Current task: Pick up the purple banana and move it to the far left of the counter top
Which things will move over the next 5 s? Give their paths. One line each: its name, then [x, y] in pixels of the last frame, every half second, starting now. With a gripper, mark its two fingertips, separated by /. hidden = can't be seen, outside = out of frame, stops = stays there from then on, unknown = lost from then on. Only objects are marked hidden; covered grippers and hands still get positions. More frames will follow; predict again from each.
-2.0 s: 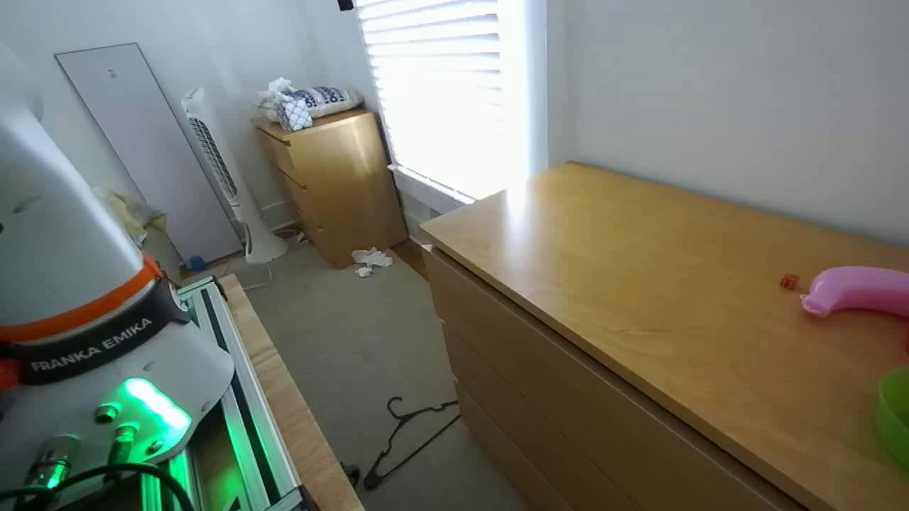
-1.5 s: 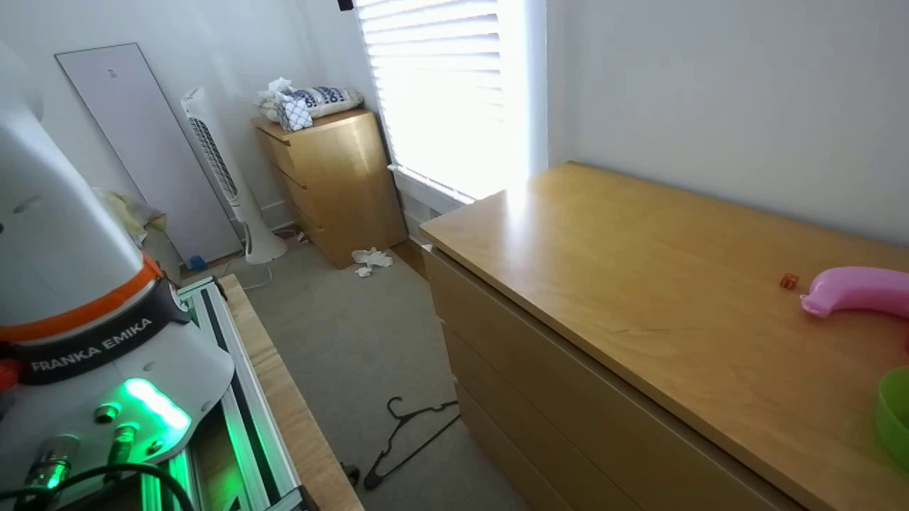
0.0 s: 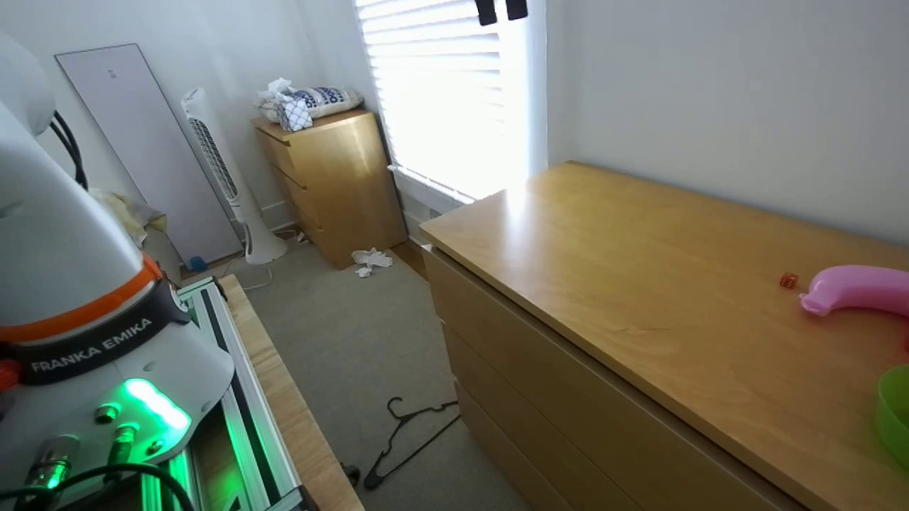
gripper: [524, 20]/[495, 27] [634, 42]/[584, 43] [637, 39]/[586, 40] [677, 89]/[615, 79] [767, 167]/[684, 151] [806, 225]/[718, 197] [813, 224]/[724, 197] [812, 257]/[726, 227] [843, 288]/[754, 258] [851, 304]/[765, 272] [841, 306]/[786, 285]

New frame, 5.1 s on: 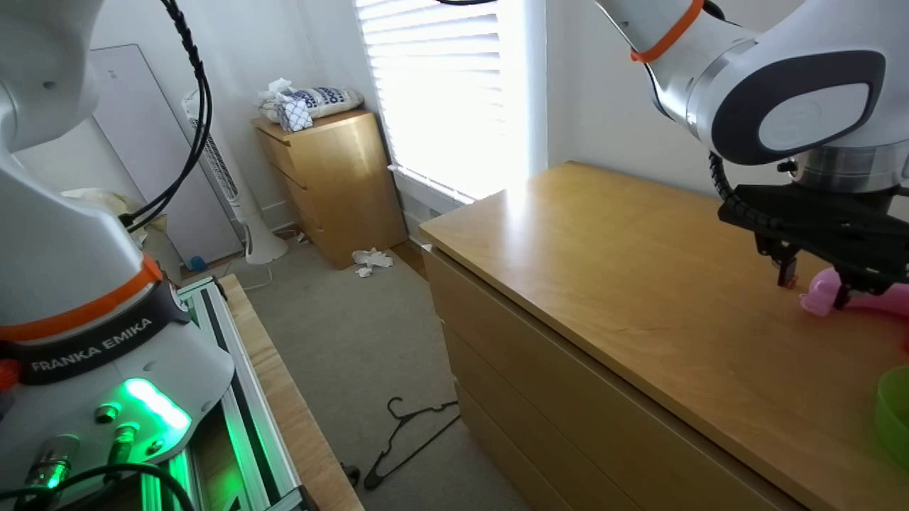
pink-purple toy banana: [881, 290] [881, 290] [879, 290] [879, 287] [863, 243] [845, 196] [812, 154] [682, 153] [595, 166] [577, 166] [575, 165]
gripper: [842, 305]/[788, 286] [844, 309]/[790, 289] [829, 316]/[789, 299] [827, 314]/[800, 302] [848, 297]/[819, 286] [848, 239]/[819, 232] [742, 178]/[719, 176] [639, 179]/[620, 178] [566, 190]/[550, 192] [553, 188]/[538, 191] [554, 187]/[539, 191]

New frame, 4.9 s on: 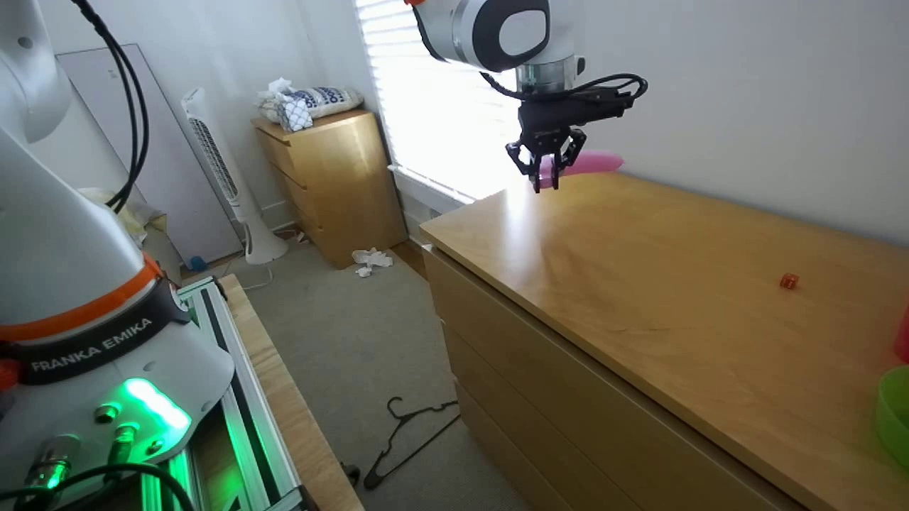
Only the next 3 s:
pink-purple toy banana: [578, 166] [557, 155] [538, 170] [534, 179] stops
gripper: [554, 188]/[539, 191] [538, 177]/[525, 181] [528, 189]/[516, 193] [529, 198]/[519, 203] [536, 195]/[516, 204] [550, 181]/[508, 187] [552, 161]/[495, 162]

